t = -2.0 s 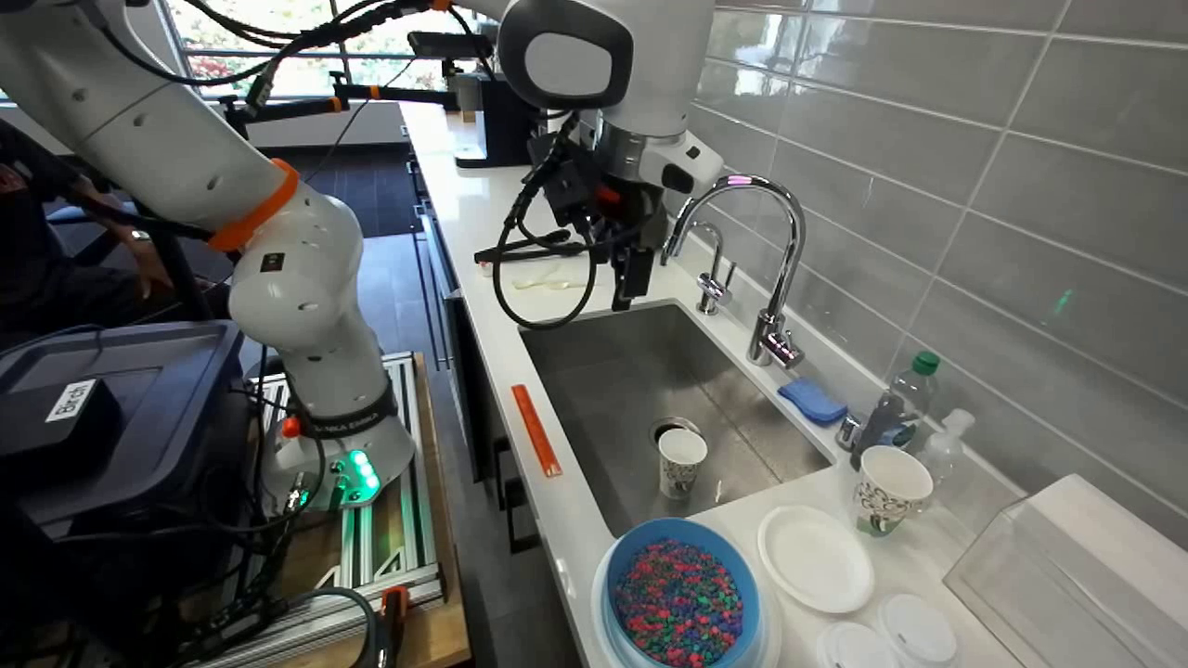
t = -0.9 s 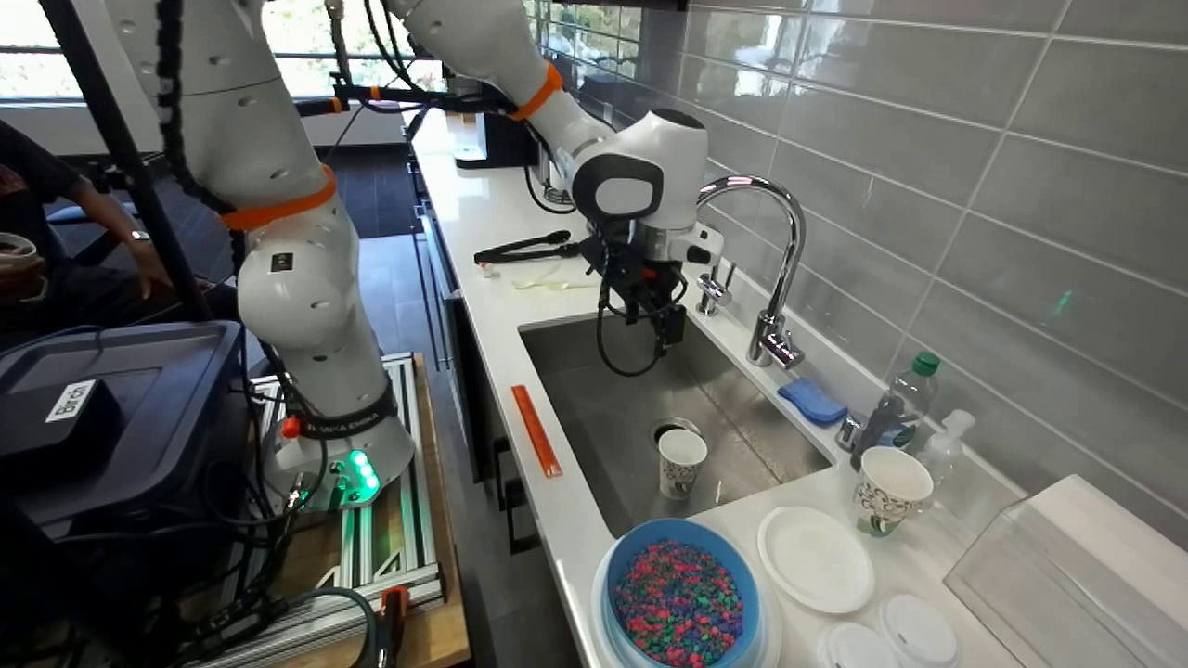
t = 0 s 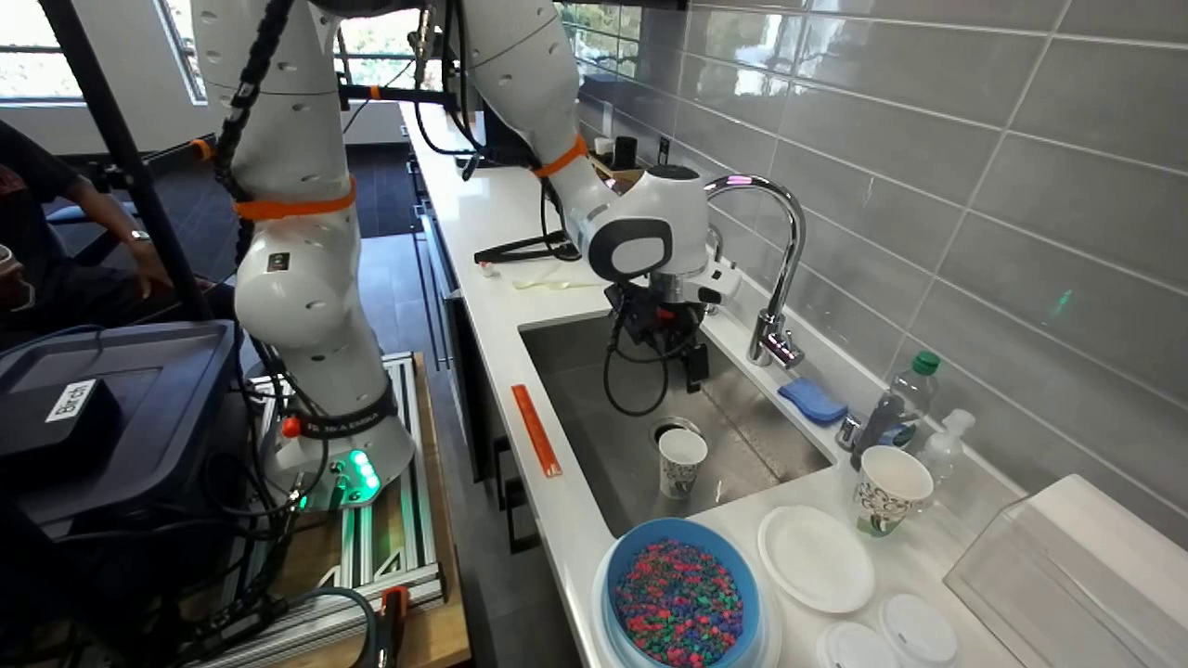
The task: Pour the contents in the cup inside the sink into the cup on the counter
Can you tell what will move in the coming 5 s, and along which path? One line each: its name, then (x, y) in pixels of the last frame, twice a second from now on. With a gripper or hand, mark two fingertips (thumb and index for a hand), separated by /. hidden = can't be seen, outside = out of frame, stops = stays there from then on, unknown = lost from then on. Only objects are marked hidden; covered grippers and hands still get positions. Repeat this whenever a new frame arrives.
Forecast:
human hand on the left: (17, 263)/(28, 289) outside outside (28, 250)/(42, 277) (33, 258)/(45, 282) (37, 261)/(48, 285) (41, 263)/(50, 286) (41, 265)/(50, 288) (41, 267)/(50, 289) outside outside
gripper: (693, 389)/(671, 359) (705, 422)/(685, 390) (706, 423)/(686, 392) (703, 451)/(680, 420) (705, 467)/(679, 437) (706, 473)/(678, 444) (710, 476)/(684, 448) (707, 475)/(693, 459) (702, 468)/(701, 466) (702, 466)/(701, 465) (714, 461)/(713, 459)

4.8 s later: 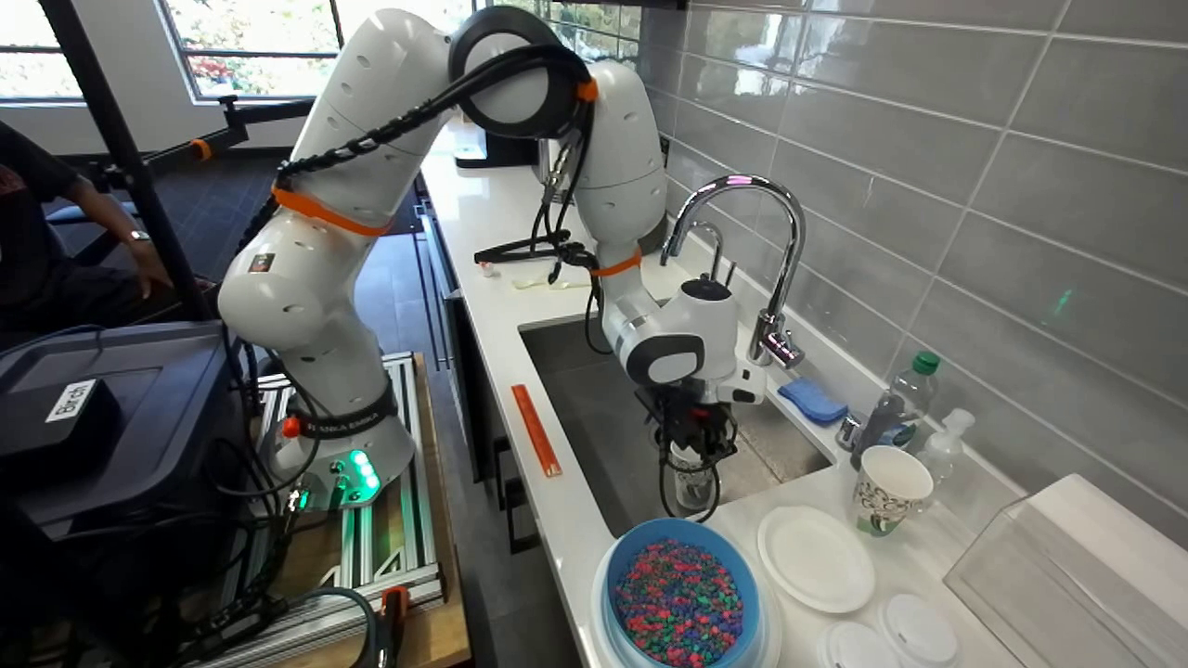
patterned paper cup: (692, 475) (706, 460) (717, 436) (737, 410) (760, 394) (765, 395) (794, 387) (834, 394) (869, 423) (883, 447) (890, 454)
human hand on the left: outside outside outside outside outside outside (15, 180)/(24, 202) (18, 191)/(28, 212) (33, 208)/(39, 230) (41, 217)/(45, 238) (31, 205)/(39, 227)
gripper: (707, 464)/(707, 463) (722, 450)/(721, 449) (727, 421)/(726, 420) (747, 393)/(746, 392) (767, 373)/(766, 372) (770, 374)/(768, 373) (796, 372)/(796, 371) (831, 378)/(832, 377) (863, 407)/(863, 405) (877, 424)/(877, 422) (882, 428)/(883, 427)

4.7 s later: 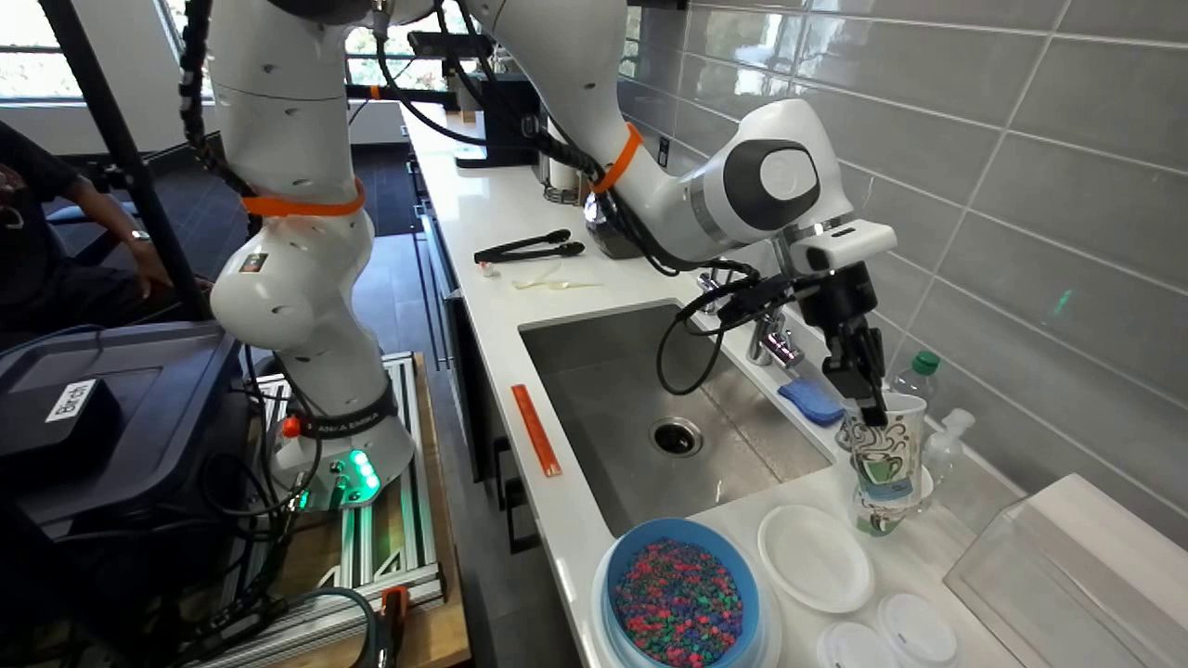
patterned paper cup: (885, 449) (892, 456) (899, 460) (905, 464) (911, 468) (916, 471) (919, 468) (921, 468) (927, 470) (932, 472) (936, 473)
human hand on the left: (37, 212)/(43, 234) (28, 201)/(37, 223) (40, 204)/(46, 224) (54, 208)/(55, 226) (67, 212)/(65, 228) (71, 213)/(69, 229) (78, 212)/(74, 228) (82, 214)/(78, 230) (85, 217)/(82, 235) stops
gripper: (879, 424)/(880, 423) (884, 430)/(885, 429) (886, 436)/(887, 435) (890, 437)/(891, 436) (901, 434)/(902, 434) (904, 436)/(905, 435) (905, 434)/(906, 433) (906, 432)/(907, 431) (910, 430)/(912, 430) (915, 435)/(916, 435) (919, 435)/(920, 435)

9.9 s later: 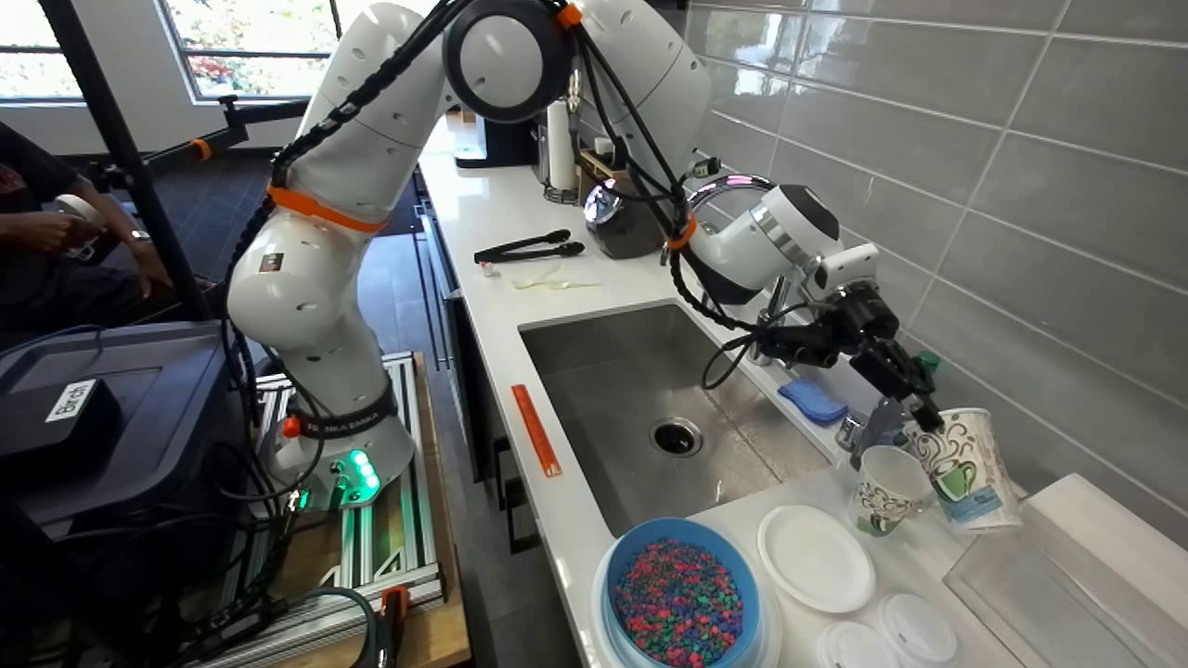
patterned paper cup: (962, 468) (951, 473) (943, 479) (940, 486) (914, 496) (878, 501) (851, 495) (833, 494) (830, 507) (831, 515) (832, 522)
human hand on the left: (87, 221)/(84, 239) (86, 223)/(80, 241) (63, 213)/(57, 236) outside outside outside outside outside outside outside outside
gripper: (940, 426)/(941, 426) (931, 432)/(932, 432) (927, 439)/(929, 439) (930, 448)/(932, 448) (899, 469)/(902, 468) (856, 480)/(858, 480) (819, 483)/(821, 482) (809, 481)/(811, 481) (806, 497)/(809, 496) (808, 513)/(810, 512) (810, 521)/(817, 519)

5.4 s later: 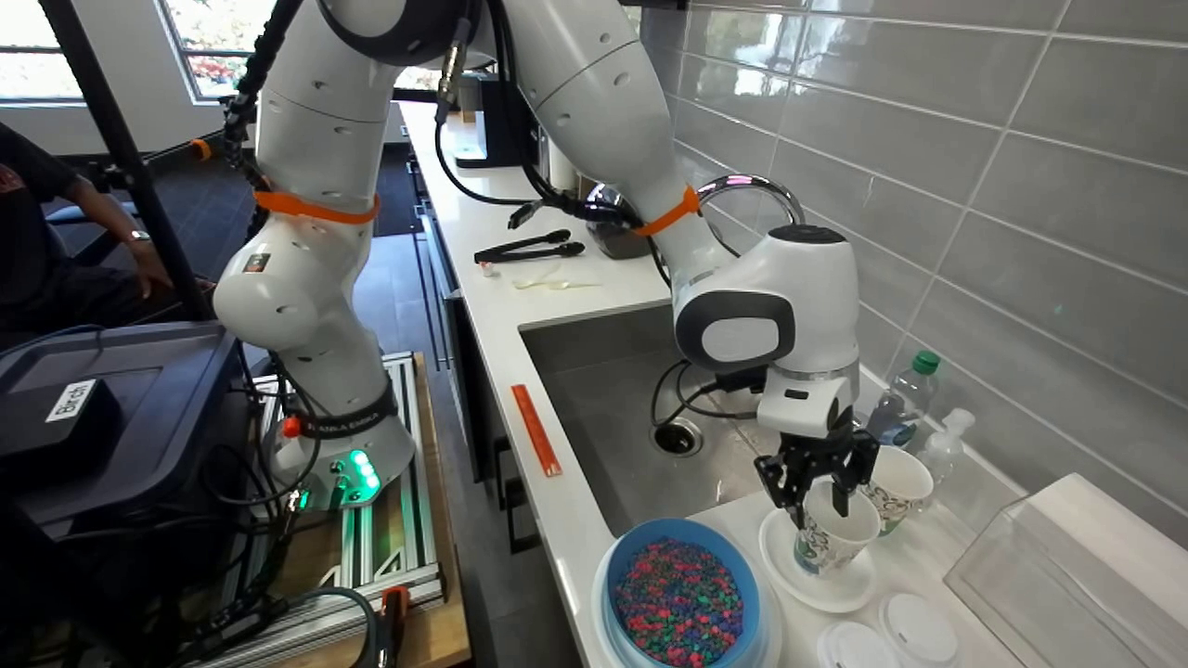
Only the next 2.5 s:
gripper: (799, 523)/(836, 512) (797, 519)/(865, 498) (819, 510)/(876, 469) (810, 487)/(838, 435) (802, 469)/(808, 416) (792, 450)/(786, 400)

